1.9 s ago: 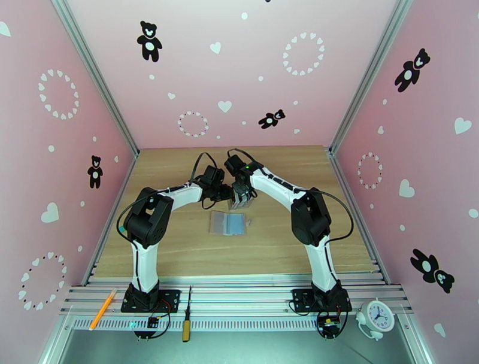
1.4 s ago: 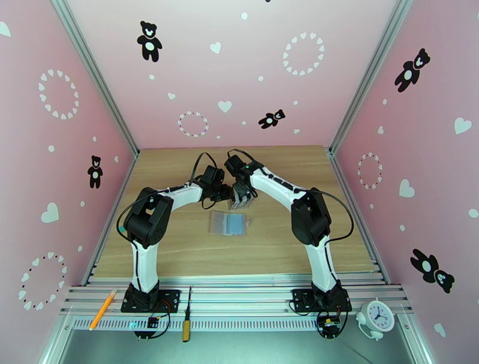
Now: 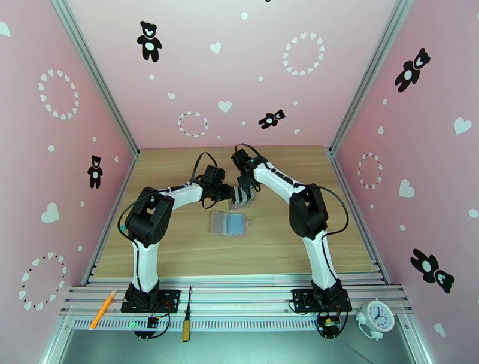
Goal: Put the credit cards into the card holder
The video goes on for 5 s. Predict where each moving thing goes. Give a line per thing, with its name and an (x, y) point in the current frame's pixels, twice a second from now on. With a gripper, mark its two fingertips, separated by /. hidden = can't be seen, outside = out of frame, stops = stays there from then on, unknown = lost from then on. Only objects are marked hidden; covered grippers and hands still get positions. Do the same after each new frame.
black credit card: (243, 195) (243, 195) (243, 195) (245, 194) (245, 198) (242, 207) (239, 215) (236, 218) (233, 219) (231, 220) (230, 222)
left gripper: (233, 191)/(233, 199) (233, 191)/(233, 199) (233, 191)/(233, 199) (233, 191)/(233, 199) (230, 195)/(230, 203) (226, 201)/(225, 208) (222, 208)/(220, 214) (219, 216)/(216, 222) (217, 219)/(215, 224) stops
right gripper: (244, 192)/(249, 191) (243, 192)/(249, 190) (242, 192)/(249, 190) (243, 190)/(247, 189) (243, 193)/(246, 193) (243, 198)/(246, 200) (243, 204)/(245, 208) (241, 208)/(243, 212) (239, 210)/(240, 214) (236, 211)/(238, 215) (236, 213)/(237, 217)

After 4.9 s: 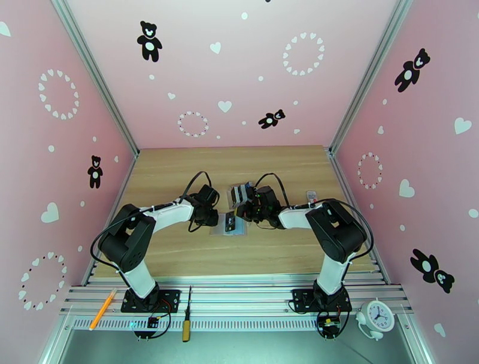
open card holder with clear sleeves: (229, 224) (229, 224) (229, 224) (229, 225) (229, 225) (229, 226) (228, 227) (228, 229) (228, 232) stops
black credit card: (230, 222) (230, 222) (231, 223) (230, 223) (229, 223) (229, 224) (227, 225) (226, 227) (225, 228) (226, 230) (227, 232)
right gripper: (236, 213)/(237, 216) (236, 213)/(237, 217) (237, 215)/(239, 219) (235, 215)/(237, 219) (234, 215)/(236, 219) (232, 216)/(235, 220) (231, 218)/(233, 221) (229, 220)/(231, 223) (226, 223)/(229, 225) (224, 227)/(228, 228) (226, 230)/(229, 232)

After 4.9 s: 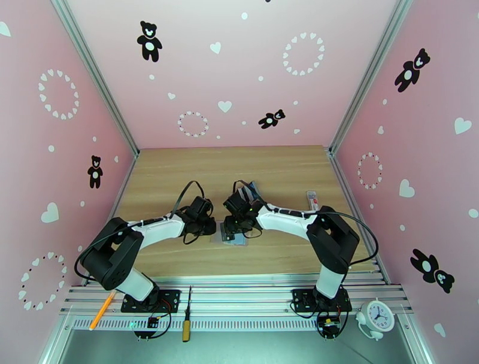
black credit card: (228, 231) (226, 233) (225, 234) (222, 237) (220, 239) (218, 239) stops
left gripper: (216, 228)/(213, 234) (215, 230)/(213, 236) (214, 232)/(212, 238) (214, 234)/(212, 240) (215, 236)/(213, 242) (213, 235)/(211, 241) (217, 237)/(215, 245) (221, 238)/(219, 248) (224, 239)/(222, 250) (227, 240)/(225, 250) (228, 240)/(226, 251)
right gripper: (226, 230)/(230, 231) (224, 232)/(228, 233) (223, 233)/(227, 235) (220, 236)/(225, 237) (218, 238)/(222, 240) (216, 237)/(221, 239) (223, 234)/(228, 235) (230, 230)/(235, 231) (231, 229)/(236, 231) (229, 231)/(234, 232) (227, 233)/(231, 234)

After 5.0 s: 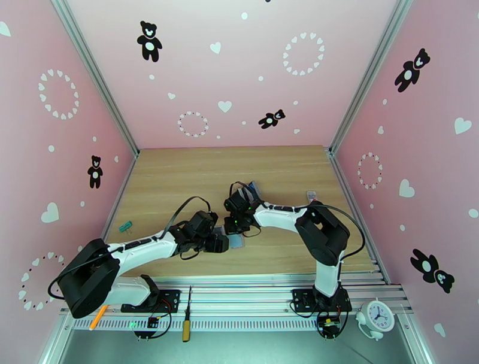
left gripper: (228, 240)/(226, 251) (227, 240)/(225, 251) (225, 240)/(223, 250) (221, 240)/(219, 249) (218, 240)/(215, 249) (215, 240)/(213, 247) (215, 238)/(212, 244) (215, 233)/(213, 239) (221, 215)/(219, 222) (230, 202)/(229, 209) (238, 193)/(238, 201)
right gripper: (227, 233)/(231, 234) (225, 233)/(230, 235) (224, 233)/(228, 234) (224, 228)/(228, 231) (226, 226)/(230, 229) (230, 232)/(234, 234) (236, 237)/(240, 240) (241, 233)/(245, 235) (239, 217)/(243, 219) (246, 202)/(250, 206) (251, 192)/(254, 196)

